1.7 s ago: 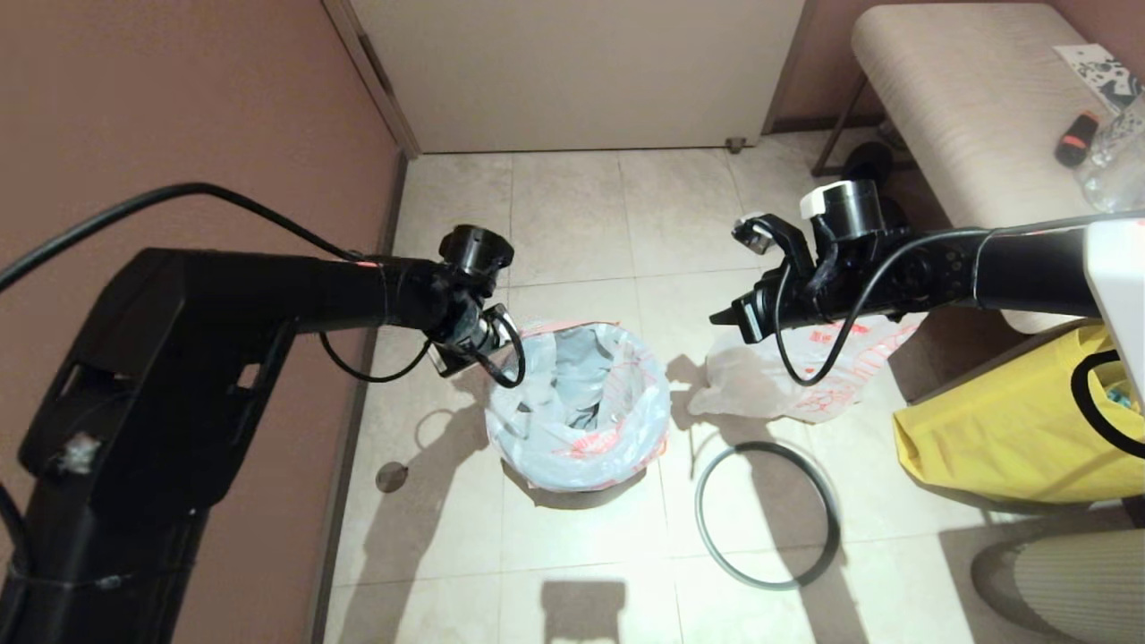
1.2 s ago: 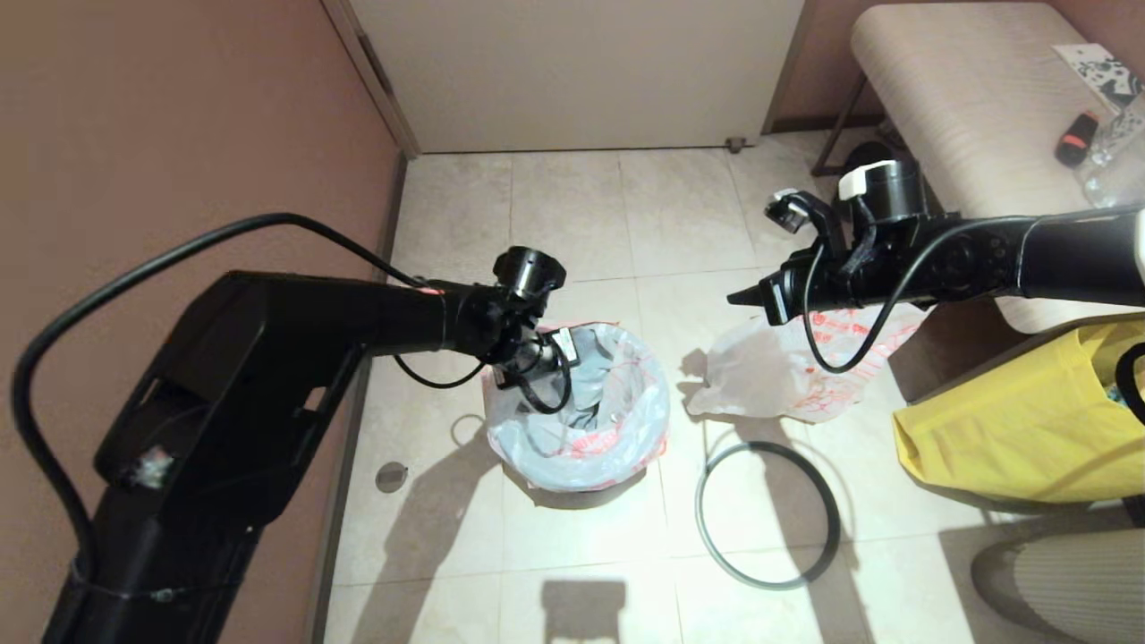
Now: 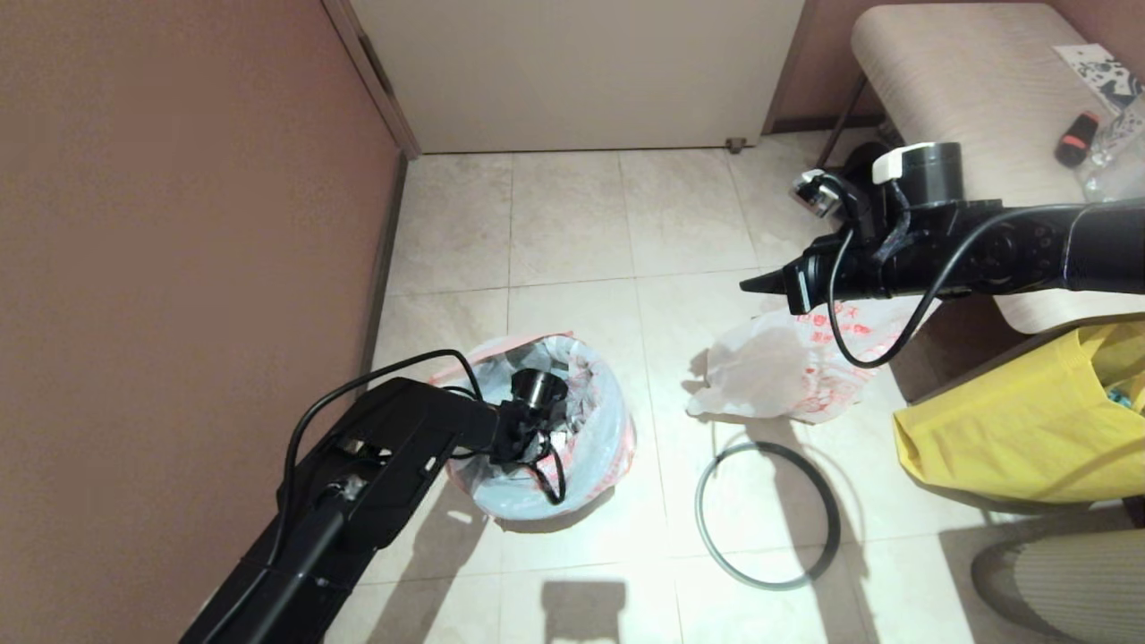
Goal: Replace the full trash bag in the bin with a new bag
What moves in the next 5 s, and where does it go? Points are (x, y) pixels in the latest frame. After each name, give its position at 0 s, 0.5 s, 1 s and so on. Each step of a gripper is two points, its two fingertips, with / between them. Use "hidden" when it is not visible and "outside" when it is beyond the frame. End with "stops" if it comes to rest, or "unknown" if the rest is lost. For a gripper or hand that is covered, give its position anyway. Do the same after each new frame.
round trash bin: (544, 429) (542, 426) (540, 423) (540, 419) (562, 392) stops
white bin liner with red print: (538, 426) (538, 421) (537, 417) (538, 411) (560, 383) stops
robot's left gripper: (535, 447)/(536, 447) (529, 454)/(530, 454) (532, 433)/(533, 433) (532, 388)/(533, 388) (538, 356)/(539, 356) (548, 335)/(550, 335) (494, 285)/(496, 285) (499, 330)/(501, 330) (511, 390)/(512, 390) (503, 346)/(504, 346) (483, 366)/(484, 365)

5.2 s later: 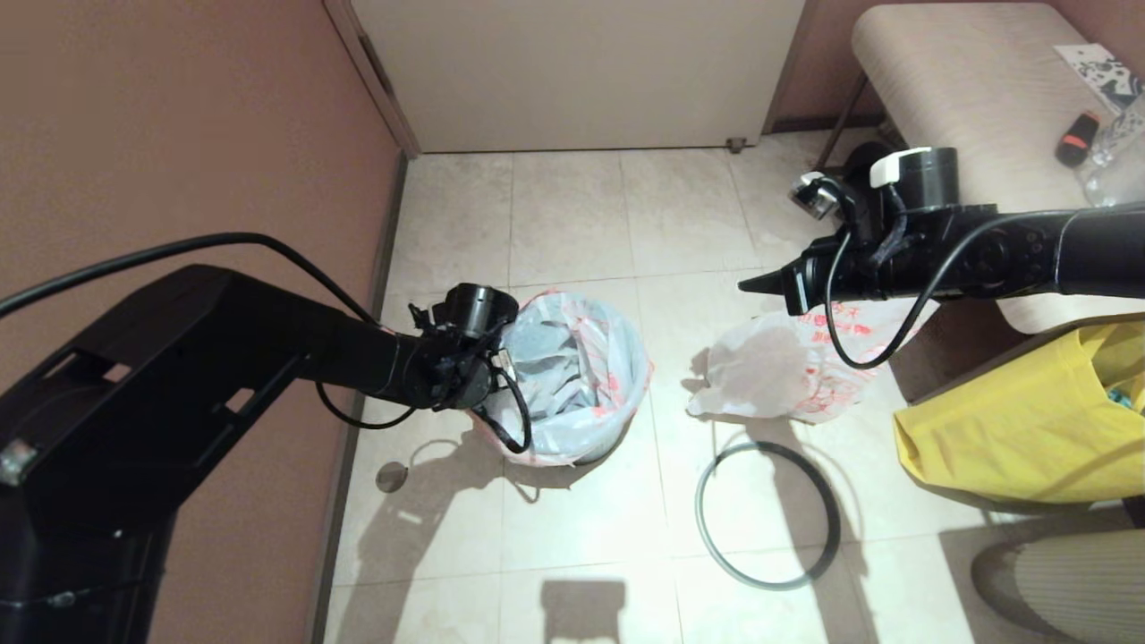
robot's left gripper: (472, 378)/(473, 378) (458, 408)/(459, 408) (462, 410)/(463, 409) (471, 358)/(472, 358) (495, 337)/(496, 336) (509, 342)/(510, 341) (486, 314)/(487, 314) (484, 330)/(485, 330) (482, 329)/(483, 329) (514, 326)/(516, 326) (529, 324)/(530, 323)
robot's right gripper: (740, 282)/(741, 282) (741, 283)/(741, 282) (741, 283)/(741, 282) (740, 283)/(741, 282) (740, 283)/(741, 282) (739, 284)/(740, 284) (736, 287)/(737, 287) (734, 290)/(735, 289) (733, 292)/(734, 291) (720, 303)/(722, 302) (791, 373)/(792, 372)

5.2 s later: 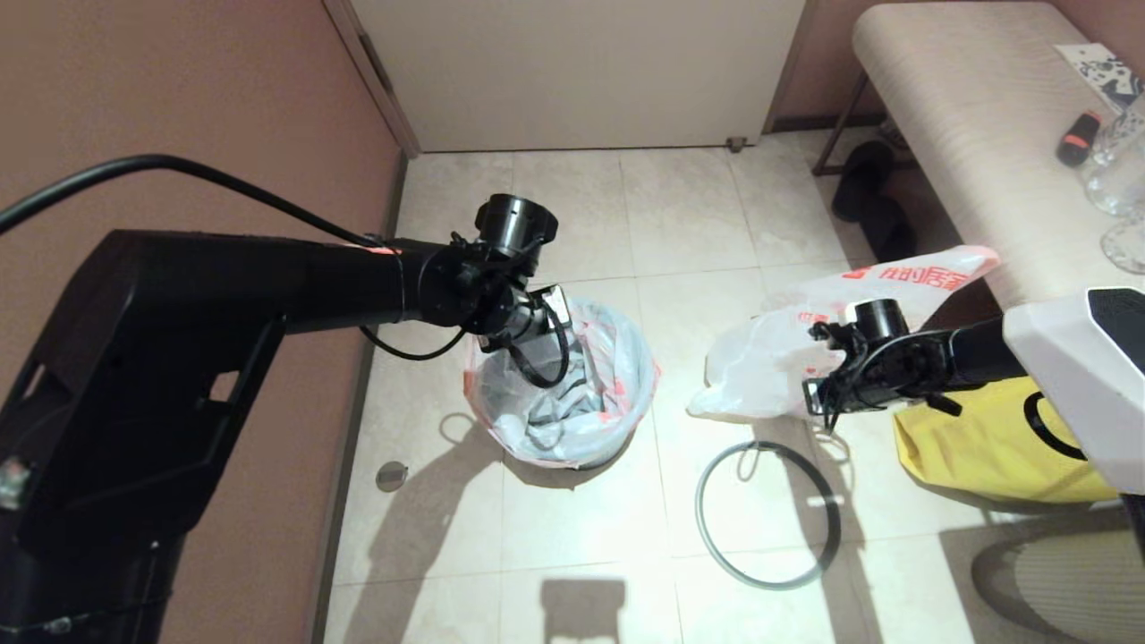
gray plastic ring: (767, 515) (767, 515) (767, 515) (767, 515) (767, 515) (769, 516) (775, 521) (775, 521) (775, 521) (779, 523) (794, 542)
robot's left gripper: (537, 325)/(538, 325) (579, 316)/(580, 316) (547, 320)/(549, 320) (557, 318)/(558, 318) (560, 319)/(561, 319) (569, 323)/(570, 322) (573, 325)/(574, 325) (574, 327)/(575, 327) (575, 335)/(576, 334) stops
robot's right gripper: (813, 401)/(814, 401) (831, 468)/(832, 468) (836, 488)/(839, 487) (817, 491)/(849, 479) (824, 508)/(866, 488) (837, 534)/(880, 506) (852, 561)/(894, 526) (832, 540)/(878, 512) (792, 495)/(838, 480) (823, 512)/(860, 496) (850, 548)/(866, 537)

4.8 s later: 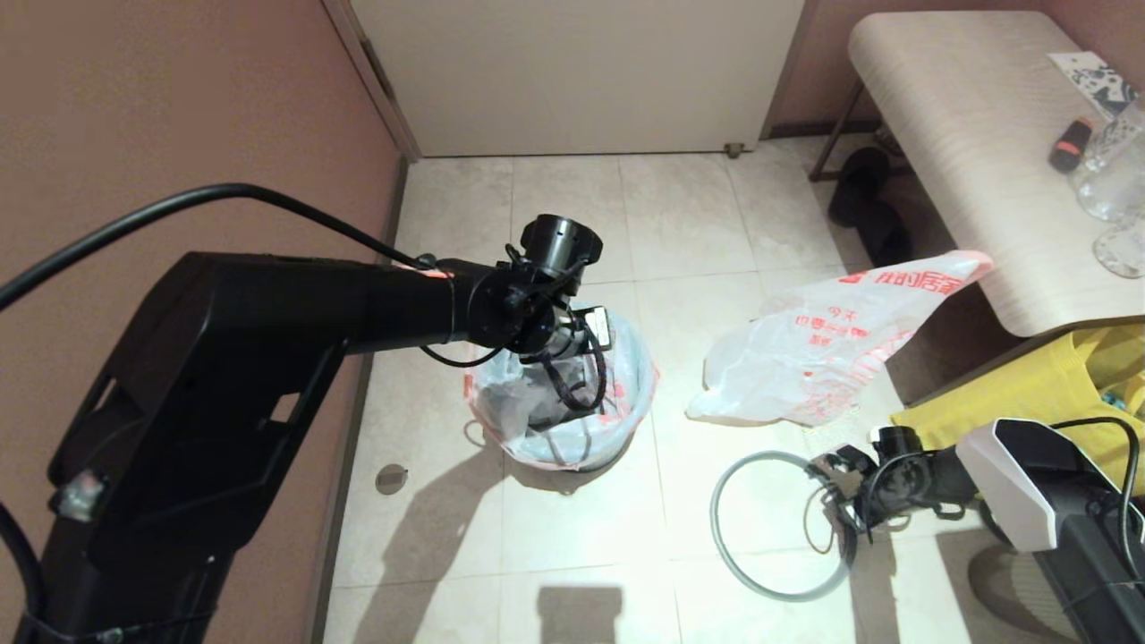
gray plastic ring: (784, 526) (809, 566) (789, 533) (751, 397) (630, 310) (582, 318) (565, 348) (568, 352) (562, 348) (567, 383) (569, 382)
robot's left gripper: (576, 339)/(577, 339) (575, 341)/(577, 341) (568, 334)/(569, 334) (547, 312)/(548, 312) (521, 287)/(522, 287) (462, 223)/(463, 222) (433, 196)/(434, 195) (426, 180)/(427, 179) (427, 173)/(429, 173) (430, 171)/(431, 170) (425, 163)/(427, 163)
robot's right gripper: (842, 537)/(864, 523) (856, 550)/(860, 547) (850, 507)/(855, 505) (822, 356)/(827, 353) (700, 269)/(707, 267) (665, 297)/(672, 295) (650, 317)/(656, 314) (653, 312)/(659, 309) (658, 316)/(664, 312) (646, 336)/(652, 331) (634, 347)/(639, 343)

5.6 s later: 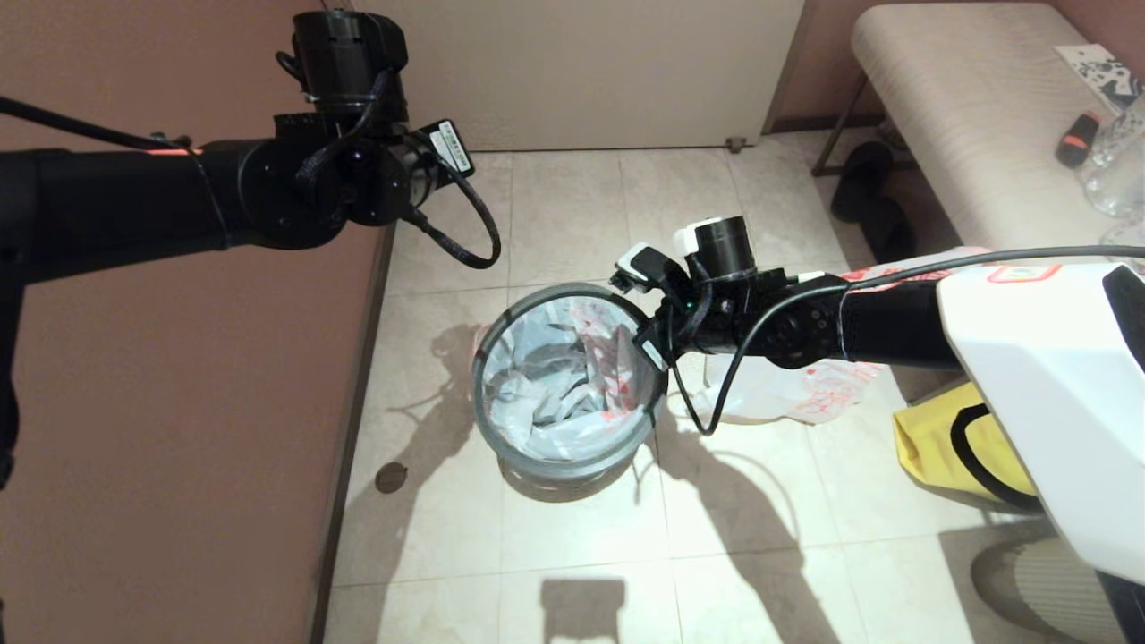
round trash bin: (565, 392) (565, 392) (562, 391) (554, 389) (546, 386) (543, 385) (545, 385) (550, 385) (551, 385) (560, 403) (573, 428)
white bin liner with red print: (564, 385) (564, 385) (560, 383) (551, 380) (542, 377) (540, 377) (542, 377) (548, 376) (549, 376) (558, 395) (571, 422)
gray plastic ring: (571, 381) (564, 371) (559, 370) (556, 384) (553, 397) (528, 398) (528, 375) (609, 345) (755, 327) (841, 296) (904, 260)
robot's left gripper: (425, 161)/(427, 160) (427, 161)/(429, 160) (431, 163)/(432, 163) (438, 167)/(440, 167) (441, 167)/(442, 166) (445, 168)/(446, 167) (449, 173)/(450, 172) (447, 224)/(449, 224) (501, 349)/(502, 349) (565, 421)/(566, 421) (610, 474)/(611, 473)
robot's right gripper: (640, 325)/(645, 321) (637, 307)/(643, 302) (635, 315)/(640, 310) (635, 320)/(640, 315) (617, 344)/(622, 340) (604, 358)/(609, 354) (595, 304)/(601, 302) (706, 323)/(712, 322) (854, 313)/(862, 313) (989, 283)/(999, 285) (1044, 260)/(1055, 262)

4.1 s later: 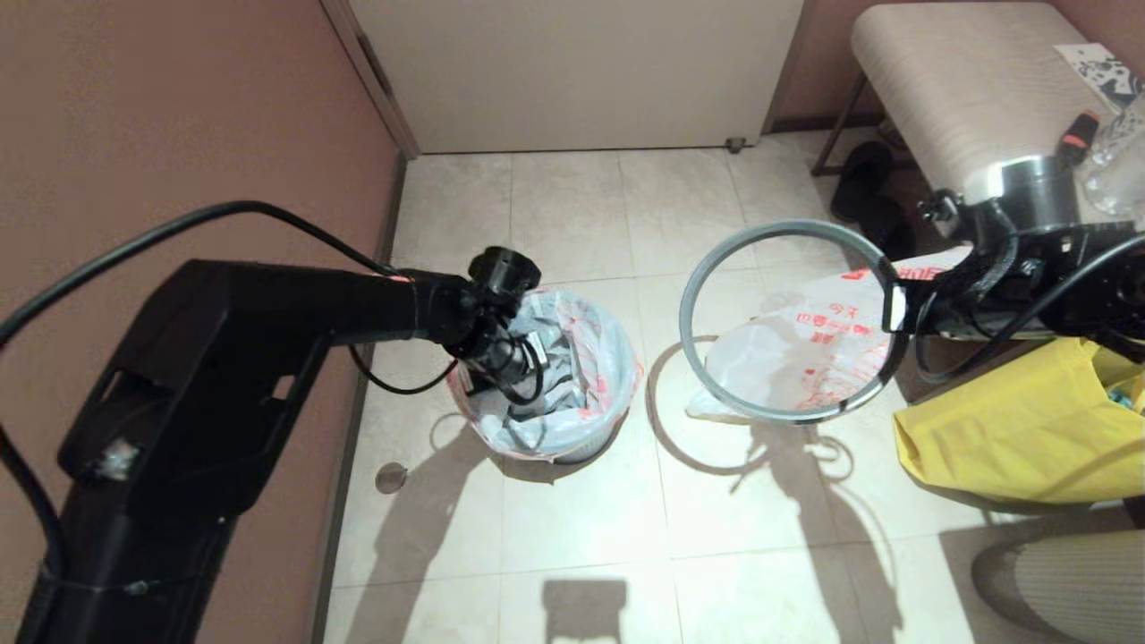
round trash bin: (551, 385) (564, 410) (574, 432) (576, 438) (577, 444) (578, 449) (576, 449) (575, 449) (576, 449) (578, 448) (568, 450)
white bin liner with red print: (549, 376) (562, 402) (573, 427) (574, 434) (575, 441) (576, 447) (573, 448) (571, 449) (573, 449) (576, 448) (566, 450)
gray plastic ring: (794, 322) (858, 287) (901, 265) (815, 336) (729, 407) (651, 464) (603, 468) (556, 473) (561, 454) (575, 440) (566, 439)
robot's left gripper: (515, 377)/(516, 376) (572, 441)/(573, 441) (623, 479)/(624, 479) (614, 457)/(615, 456) (517, 360)/(519, 359) (358, 303)/(360, 302) (402, 236)/(404, 235) (444, 248)/(446, 248) stops
robot's right gripper: (893, 310)/(901, 311) (1014, 274)/(1025, 276) (1049, 259)/(1061, 261) (1010, 266)/(1022, 268) (899, 338)/(910, 338) (752, 421)/(762, 419) (646, 434)/(653, 432) (619, 434)/(626, 432) (641, 413)/(647, 411) (659, 402)/(665, 400) (648, 401)/(654, 399)

